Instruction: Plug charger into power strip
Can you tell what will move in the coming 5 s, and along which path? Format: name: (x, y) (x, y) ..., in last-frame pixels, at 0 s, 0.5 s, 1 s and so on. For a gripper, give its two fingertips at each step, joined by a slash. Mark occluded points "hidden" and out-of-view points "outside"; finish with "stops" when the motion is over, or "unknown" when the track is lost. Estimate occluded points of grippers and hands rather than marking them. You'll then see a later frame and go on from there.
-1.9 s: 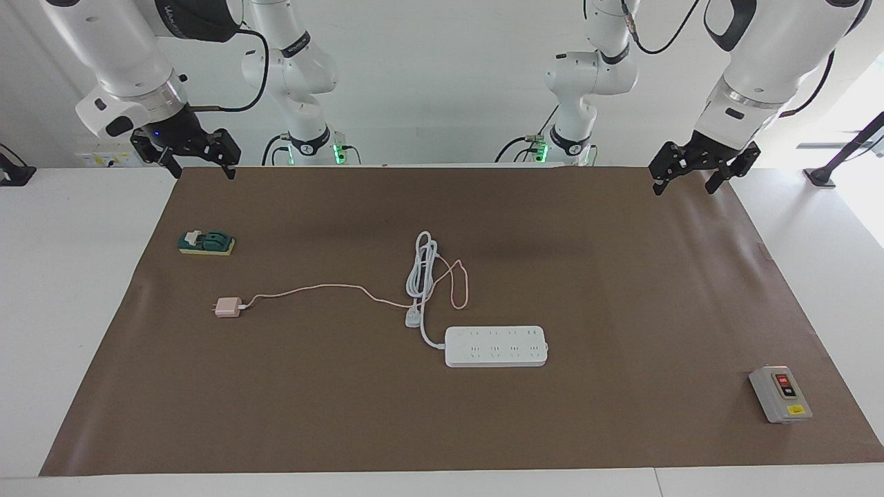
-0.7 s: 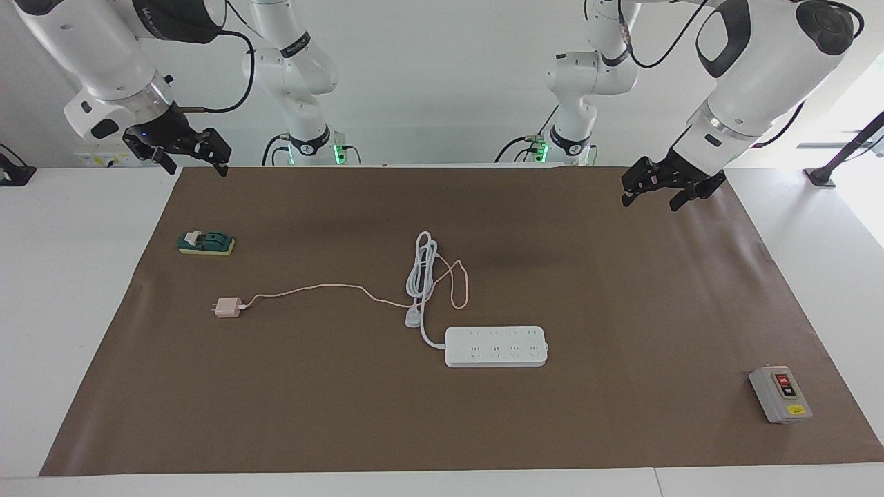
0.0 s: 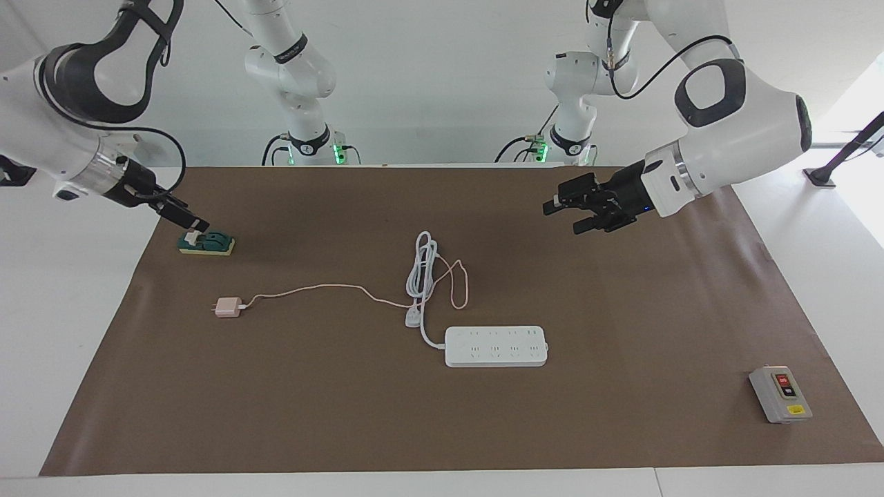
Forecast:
pink charger with cable: (228, 306) (228, 306) (228, 306) (228, 306) (228, 306) (232, 308) (266, 306) (349, 302) (430, 294) (460, 286) (468, 283)
robot's left gripper: (545, 211)/(572, 229) (522, 225)/(537, 253) (520, 245)/(518, 274) (496, 261)/(492, 283) (486, 263)/(483, 282) (477, 259)/(474, 278) (469, 256)/(466, 277) (469, 257)/(467, 277) (472, 258)/(469, 279) (476, 264)/(472, 286) (478, 267)/(474, 289)
robot's right gripper: (186, 211)/(206, 229) (208, 248)/(212, 277) (222, 272)/(220, 304) (225, 284)/(222, 316) (229, 292)/(225, 324) (231, 303)/(229, 320) (260, 301)/(259, 320) (346, 295)/(347, 315) (431, 287)/(435, 307) (461, 278)/(466, 297) (464, 278)/(468, 297)

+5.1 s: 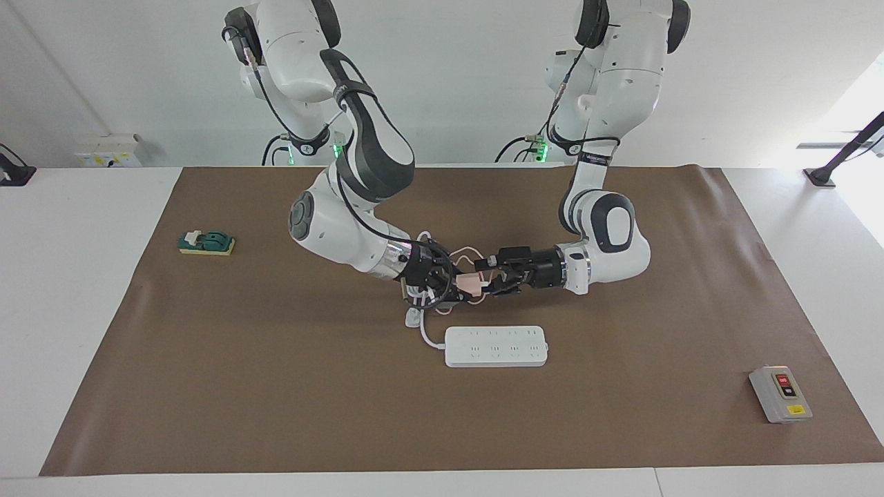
pink charger with cable: (468, 283) (469, 284) (470, 285) (485, 286) (529, 274) (577, 247) (623, 224) (643, 214) (644, 218) (621, 244) (584, 282)
robot's left gripper: (478, 267)/(474, 289) (472, 276)/(471, 286) (473, 278)/(472, 287) (486, 277)/(488, 287) (531, 264)/(536, 272) (582, 240)/(591, 246) (617, 213)/(628, 214) (643, 205)/(656, 205) (640, 204)/(653, 203) (622, 229)/(633, 223) (578, 281)/(582, 270)
robot's right gripper: (464, 278)/(468, 297) (464, 278)/(468, 297) (465, 278)/(469, 298) (439, 270)/(441, 310) (352, 264)/(343, 307) (287, 247)/(290, 283) (224, 239)/(258, 254) (173, 212)/(224, 212) (175, 171)/(226, 168) (166, 172)/(219, 171) (167, 174)/(220, 173)

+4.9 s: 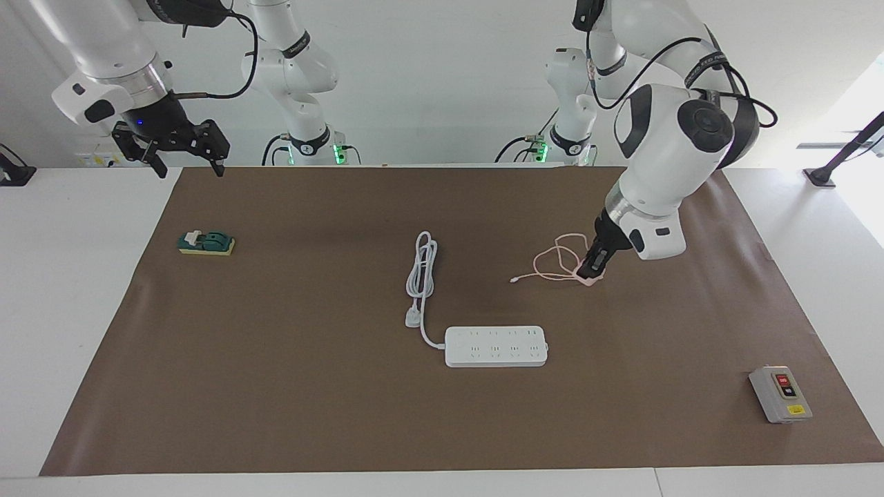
pink charger with cable: (588, 276) (559, 312) (540, 320) (536, 323) stops
robot's left gripper: (585, 273)/(590, 262) (559, 317)/(557, 305) (541, 326)/(537, 314) (537, 329)/(534, 316) (537, 331)/(533, 318) stops

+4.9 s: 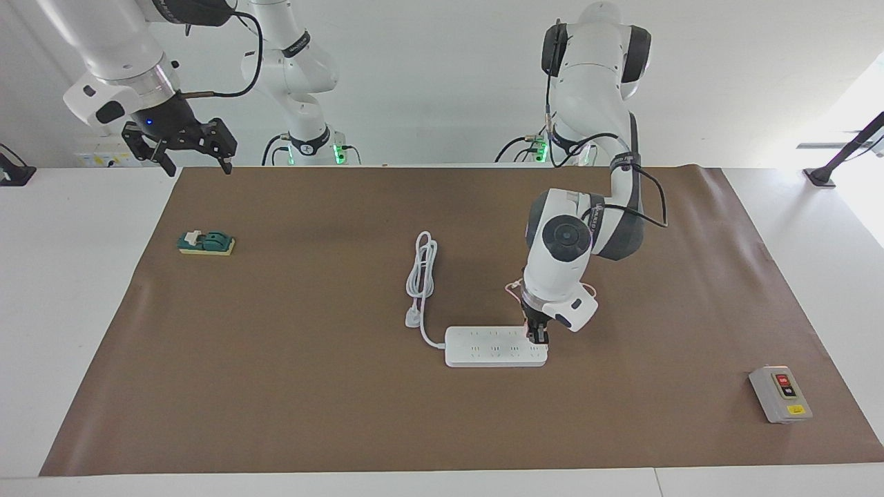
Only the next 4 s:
robot's left gripper: (532, 335)/(531, 322) (549, 341)/(545, 302) (641, 304)/(653, 268) (733, 245)/(765, 222) (733, 189)/(775, 182) (687, 174)/(728, 168) (671, 182)/(715, 175) (673, 185)/(718, 179) (664, 184)/(709, 179)

